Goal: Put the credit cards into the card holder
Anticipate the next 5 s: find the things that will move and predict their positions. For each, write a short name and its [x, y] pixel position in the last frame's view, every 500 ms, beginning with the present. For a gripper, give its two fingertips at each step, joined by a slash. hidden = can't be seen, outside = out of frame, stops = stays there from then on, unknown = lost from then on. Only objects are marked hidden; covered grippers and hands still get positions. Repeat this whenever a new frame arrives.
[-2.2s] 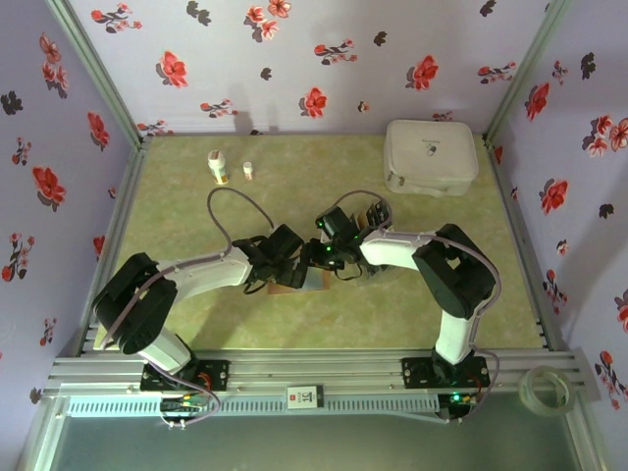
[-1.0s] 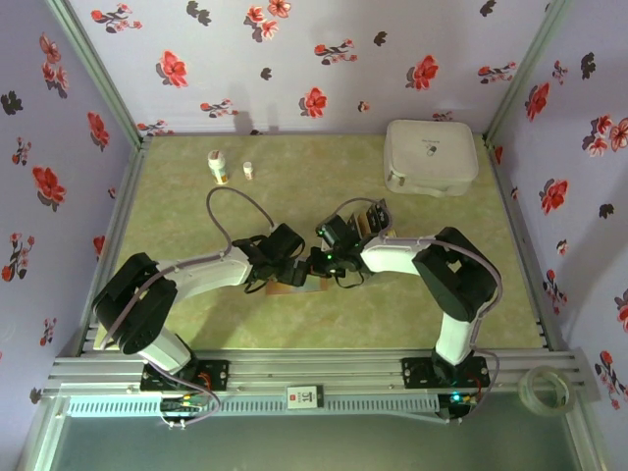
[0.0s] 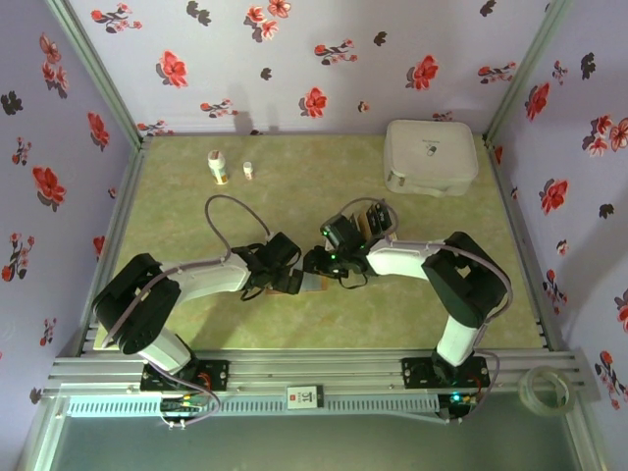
robot's left gripper: [261, 271]/[293, 279] [261, 271]/[293, 279] [260, 271]/[293, 279] [258, 267]/[291, 275] [224, 258]/[260, 259] [220, 258]/[256, 257] [227, 262]/[262, 261] stops
robot's right gripper: [306, 268]/[316, 270] [306, 269]/[312, 271] [305, 269]/[312, 272] [299, 266]/[306, 269] [267, 251]/[279, 255] [264, 261]/[276, 265] [314, 228]/[328, 230] [347, 229]/[356, 227] [353, 228]/[361, 225] [350, 229]/[355, 228] [351, 228]/[354, 227]

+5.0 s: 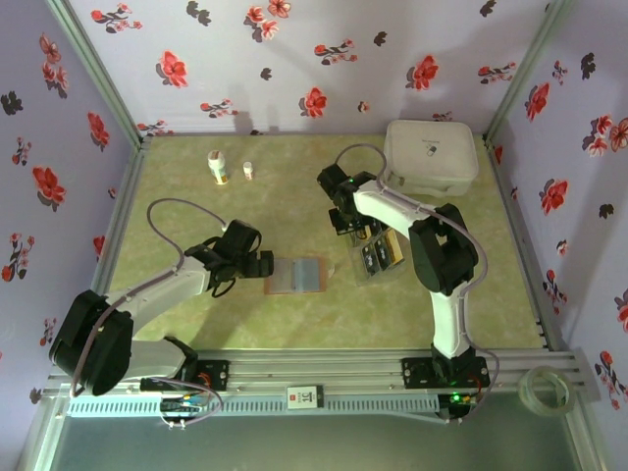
black credit card: [353, 225] [348, 220] [336, 224] [303, 258] [303, 267] [302, 264] [299, 264] [299, 266] [297, 265] [298, 268] [297, 271]
robot's left gripper: [230, 263]/[265, 261] [232, 263]/[266, 261] [232, 263]/[266, 262] [232, 267]/[266, 267] [237, 272]/[272, 275] [235, 278]/[269, 282] [235, 280]/[269, 282] [235, 281]/[269, 282] [235, 281]/[269, 282] [237, 274]/[271, 275] [237, 275]/[271, 276]
robot's right gripper: [351, 228]/[354, 227] [352, 226]/[352, 226] [339, 216]/[339, 216] [303, 263]/[303, 263] [306, 263]/[306, 263] [307, 261]/[307, 261] [303, 261]/[303, 261] [305, 263]/[305, 263] [303, 263]/[303, 263] [305, 267]/[305, 267] [304, 269]/[304, 269]

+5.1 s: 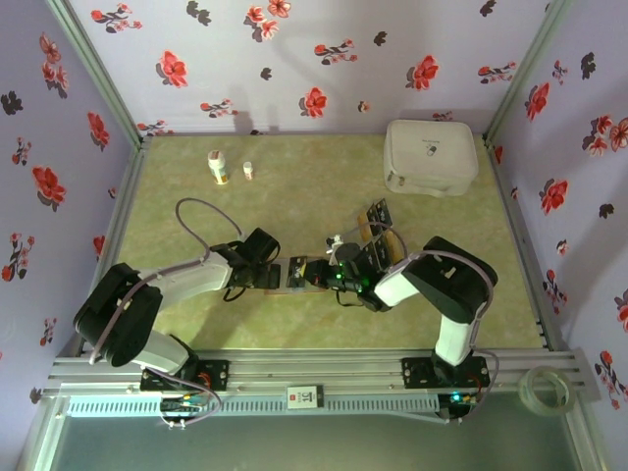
robot's left gripper: [237, 275]/[271, 276] [237, 274]/[271, 276] [237, 274]/[271, 276] [237, 274]/[271, 276] [229, 271]/[263, 270] [226, 272]/[260, 269] [221, 279]/[255, 276] stops
robot's right gripper: [304, 270]/[304, 270] [304, 272]/[304, 272] [303, 274]/[303, 274] [299, 273]/[300, 273] [291, 266]/[301, 269] [292, 258]/[309, 260] [314, 260]/[316, 260] [311, 264]/[312, 264] [303, 266]/[304, 266] [291, 268]/[292, 268] [298, 266]/[298, 266]

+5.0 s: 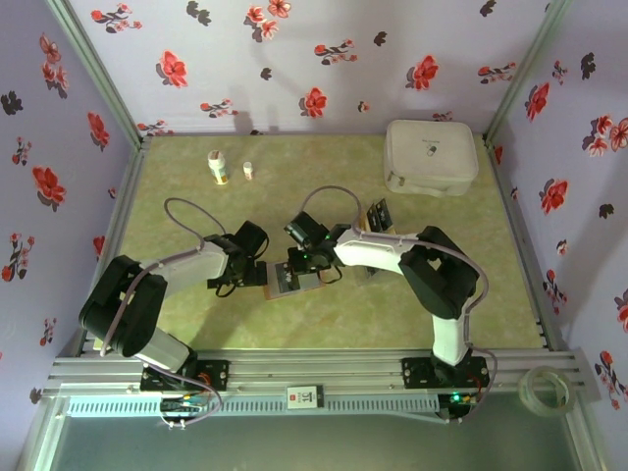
robot's right gripper: [297, 266]/[298, 266] [302, 269]/[302, 269] [294, 271]/[294, 271] [288, 275]/[288, 275] [284, 272]/[293, 271] [298, 261]/[313, 260] [307, 271]/[322, 270] [307, 270]/[323, 270] [305, 270]/[320, 271] [294, 267]/[307, 269] [279, 268]/[292, 270]

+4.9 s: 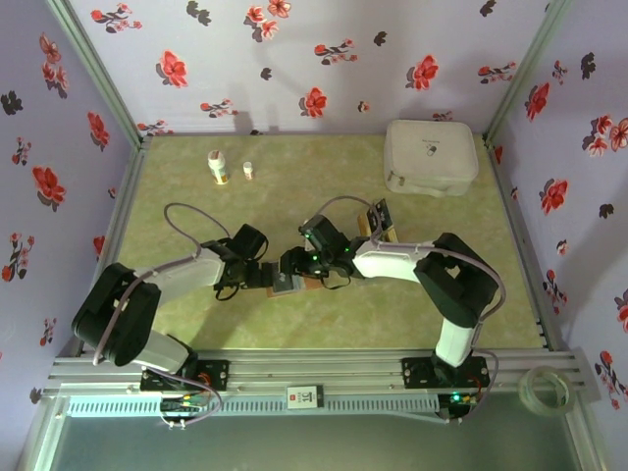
brown card holder with clear sleeves: [296, 275] [292, 273] [292, 273] [292, 273] [291, 273] [296, 266] stops
robot's left gripper: [230, 281]/[264, 278] [211, 270]/[246, 262] [215, 275]/[250, 267] [230, 275]/[264, 270] [234, 273]/[269, 269] stops
robot's right gripper: [283, 268]/[296, 270] [264, 270]/[277, 272] [282, 249]/[296, 251] [324, 255]/[340, 255] [331, 259]/[331, 259] [339, 251]/[339, 251] [328, 234]/[344, 236] [355, 240]/[372, 238] [366, 251]/[380, 249] [365, 255]/[376, 253] [367, 256]/[374, 255]

